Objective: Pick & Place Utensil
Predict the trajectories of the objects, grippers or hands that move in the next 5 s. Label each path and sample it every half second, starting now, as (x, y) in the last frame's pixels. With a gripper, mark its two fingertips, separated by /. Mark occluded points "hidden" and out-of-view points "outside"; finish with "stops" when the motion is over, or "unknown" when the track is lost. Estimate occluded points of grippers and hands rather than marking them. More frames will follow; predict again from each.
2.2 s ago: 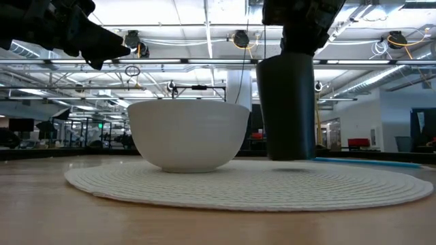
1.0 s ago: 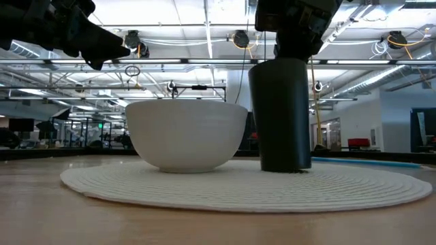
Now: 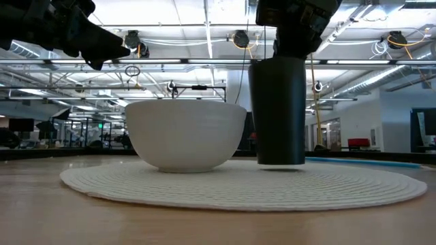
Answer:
white bowl: (185, 135) (185, 135) (175, 134) stops
round woven placemat: (243, 184) (243, 184) (229, 186) stops
robot's right gripper: (273, 81)/(273, 81) (274, 81)/(274, 81) (276, 92)/(276, 92) (275, 82)/(275, 82) (275, 82)/(275, 82) (278, 82)/(277, 82) (278, 82)/(278, 82) (277, 74)/(275, 80) (272, 70)/(269, 78) (288, 56)/(289, 61) (296, 92)/(300, 94)

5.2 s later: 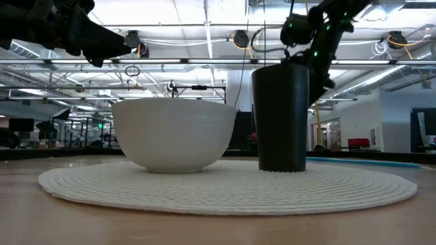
blue straw: (356, 162) (356, 162) (356, 162) (363, 161) (364, 161) (367, 159) (363, 144) (331, 109) (295, 75) (281, 50) (277, 34)
robot's right gripper: (298, 106)/(303, 107) (301, 133)/(307, 133) (307, 148)/(313, 147) (309, 155)/(315, 154) (316, 155)/(318, 155) (317, 155)/(317, 155) (310, 136)/(310, 136) (283, 81)/(283, 81) (266, 35)/(266, 35) outside outside

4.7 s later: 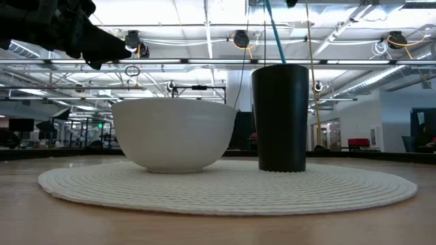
blue straw: (279, 42) (276, 28) (274, 15) (277, 17) (286, 30) (290, 45) (285, 58) (282, 60) (279, 61) (281, 95) (280, 96)
robot's right gripper: outside outside outside outside outside outside (281, 7)/(281, 7) (282, 8)/(280, 11) (287, 3)/(276, 18) (280, 27)/(270, 42) (274, 33)/(269, 45)

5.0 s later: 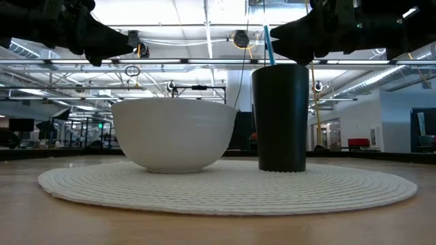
robot's left gripper: (133, 48)/(128, 40) (134, 42)/(129, 32) (135, 41)/(135, 34) (138, 48)/(134, 43) (134, 57)/(130, 52) (121, 64)/(117, 58) (118, 60)/(112, 53) (115, 49)/(106, 41) (112, 49)/(103, 42) (109, 60)/(101, 52) (110, 62)/(101, 55)
robot's right gripper: (274, 33)/(269, 45) (284, 23)/(280, 34) (318, 30)/(312, 38) (330, 62)/(323, 66) (345, 58)/(338, 65) (352, 55)/(340, 65) (349, 58)/(336, 68) (352, 53)/(337, 64) (352, 53)/(337, 64) (352, 52)/(337, 64) (352, 56)/(337, 67)

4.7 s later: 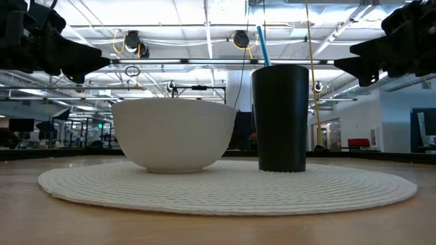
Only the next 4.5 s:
robot's right gripper: (352, 52)/(337, 64) (352, 59)/(337, 70) stops

